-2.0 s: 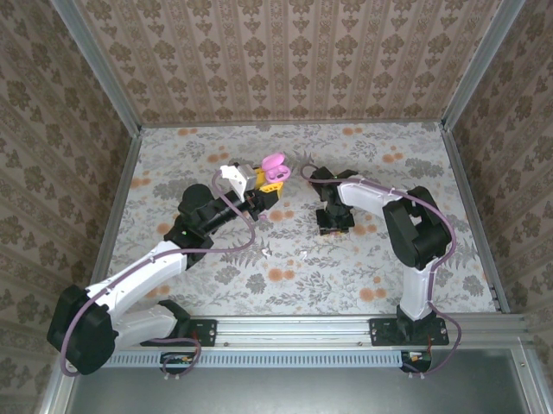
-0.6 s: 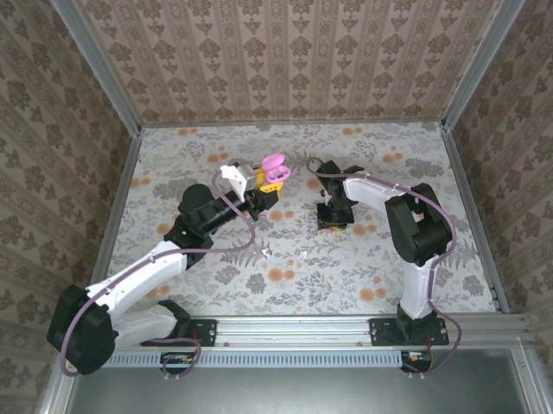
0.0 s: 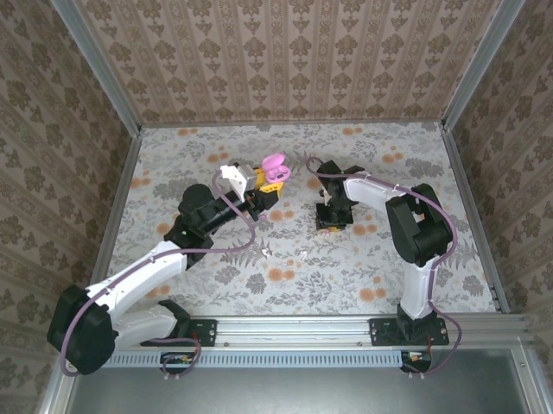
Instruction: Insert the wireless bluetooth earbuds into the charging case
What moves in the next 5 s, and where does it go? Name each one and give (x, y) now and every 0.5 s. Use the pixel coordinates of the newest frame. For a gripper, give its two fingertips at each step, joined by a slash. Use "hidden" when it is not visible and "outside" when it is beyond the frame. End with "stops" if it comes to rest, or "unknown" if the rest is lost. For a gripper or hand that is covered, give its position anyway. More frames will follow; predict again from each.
pink charging case: (276, 168) (276, 168) (276, 170) (276, 170) (276, 170) (278, 170) (280, 170) (285, 170) (290, 173) (296, 176) (300, 178)
robot's left gripper: (273, 173)/(281, 183) (274, 173)/(281, 183) (274, 174)/(281, 184) (274, 175)/(282, 184) (274, 175)/(282, 184) (274, 175)/(282, 184) (277, 177)/(285, 185) (284, 178)/(291, 185) (293, 184)/(300, 191) stops
robot's right gripper: (322, 230)/(330, 230) (319, 231)/(328, 232) (317, 233)/(324, 233) (316, 233)/(323, 233) (315, 235)/(323, 235) (316, 235)/(322, 235) (318, 221)/(324, 221) (321, 194)/(327, 195) (321, 179)/(328, 181) (314, 168)/(320, 171) (304, 169)/(310, 171)

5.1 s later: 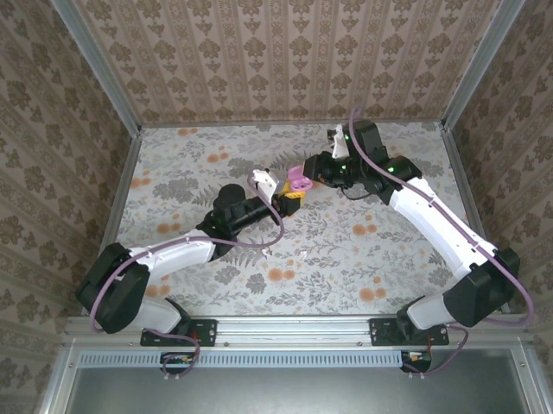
pink charging case: (300, 179) (301, 179) (301, 178) (299, 176) (285, 170) (265, 169) (258, 171) (258, 173) stops
pink earbud: hidden hidden (306, 184) (305, 183) (292, 177) (272, 175) (265, 177) (266, 178) stops
pink earbud: hidden hidden hidden (264, 216) (264, 216) (264, 216) (264, 216) (264, 216) (264, 216) hidden (296, 228)
robot's left gripper: (297, 185)/(304, 193) (297, 185)/(304, 193) (297, 184)/(304, 192) (297, 183)/(304, 191) (287, 175)/(294, 184) (259, 174)/(268, 183) (255, 178)/(265, 187) stops
robot's right gripper: (303, 171)/(308, 173) (304, 177)/(310, 179) (302, 177)/(310, 179) (304, 175)/(313, 177) (321, 164)/(330, 167) (285, 196)/(294, 199) (256, 205)/(265, 205) (254, 211)/(262, 210) (257, 219)/(265, 217) (259, 220)/(265, 217) (271, 223)/(277, 221)

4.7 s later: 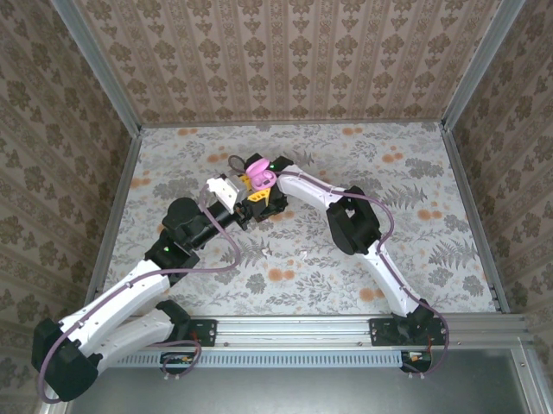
pink earbud: hidden (296, 228) (324, 234) (327, 235) (327, 235) (327, 235) (328, 235) stops
robot's right gripper: (261, 220)/(266, 217) (286, 226)/(292, 225) (323, 235)/(331, 234) (325, 229)/(335, 228) (324, 234)/(333, 235) (324, 236)/(332, 237) (326, 236)/(333, 236) (327, 236)/(334, 235) stops

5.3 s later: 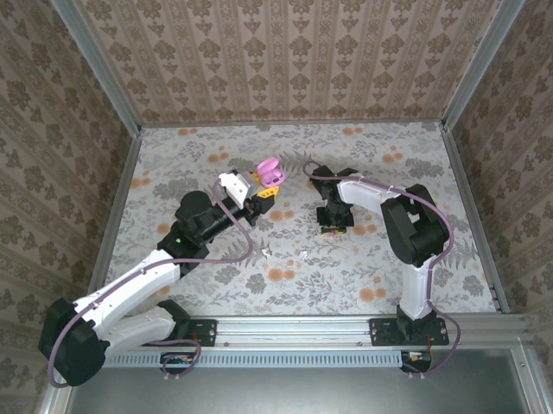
pink charging case: (271, 173) (276, 173) (285, 173) (291, 174) (295, 174) (295, 174) (295, 174) hidden hidden hidden (295, 174)
pink earbud: (278, 178) (283, 179) (292, 179) hidden hidden hidden hidden hidden hidden hidden hidden
pink earbud: (332, 232) (329, 222) hidden hidden hidden hidden hidden hidden hidden hidden (291, 181)
robot's left gripper: (268, 177)/(276, 186) (273, 178)/(281, 187) (282, 179)/(290, 186) (290, 181)/(297, 188) stops
robot's right gripper: (329, 232)/(336, 232) (329, 220)/(335, 221) (332, 181)/(339, 182) (312, 166)/(319, 166) (295, 173)/(302, 173) (291, 174)/(297, 173) (289, 174)/(295, 174) (287, 176)/(295, 175) (286, 176)/(296, 175) (288, 174)/(297, 173) (291, 168)/(300, 167)

